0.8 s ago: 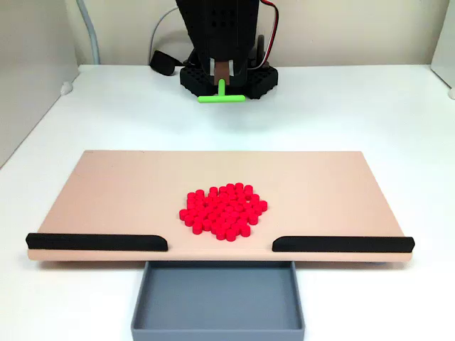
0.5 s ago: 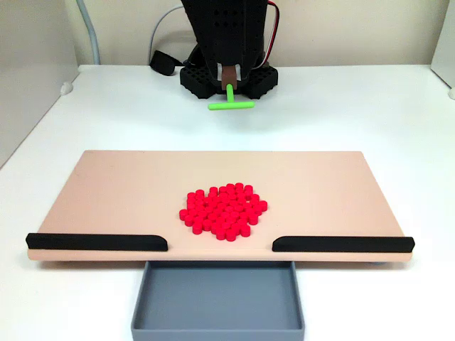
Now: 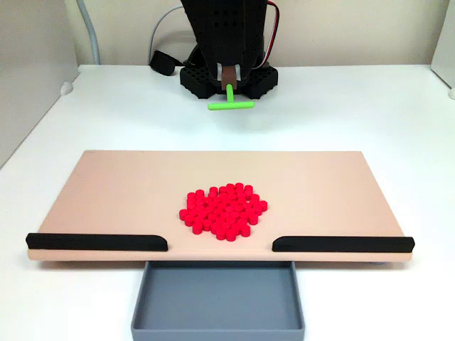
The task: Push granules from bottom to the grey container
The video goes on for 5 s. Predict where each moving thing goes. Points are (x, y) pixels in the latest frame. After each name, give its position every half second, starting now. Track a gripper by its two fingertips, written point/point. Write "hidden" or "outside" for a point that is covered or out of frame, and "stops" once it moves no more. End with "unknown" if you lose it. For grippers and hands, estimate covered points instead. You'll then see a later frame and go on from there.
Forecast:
green T-shaped pusher with brown handle: (230, 90) (230, 90) (226, 92) (223, 95) (222, 103) (223, 120) (221, 139) (226, 156) (227, 159) (227, 168) (227, 178)
black robot gripper: (220, 79)/(238, 79) (219, 79)/(237, 79) (215, 82)/(234, 82) (212, 85)/(230, 84) (211, 92)/(231, 91) (212, 107)/(232, 107) (213, 126)/(232, 126) (218, 142)/(237, 142) (218, 146)/(237, 146) (217, 155)/(237, 155) (216, 164)/(237, 163)

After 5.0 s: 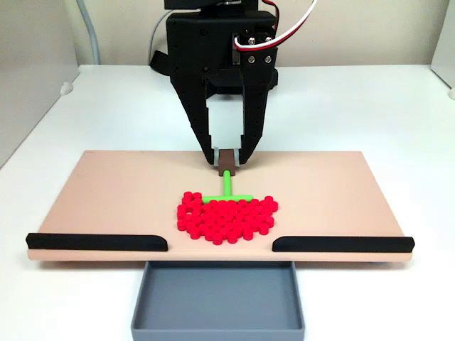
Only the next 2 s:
green T-shaped pusher with brown handle: (227, 178) (225, 178) (224, 109) (217, 85) (213, 70)
black robot gripper: (216, 164)/(237, 163) (214, 164)/(235, 163) (213, 97)/(235, 95) (207, 74)/(228, 74) (204, 61)/(225, 61)

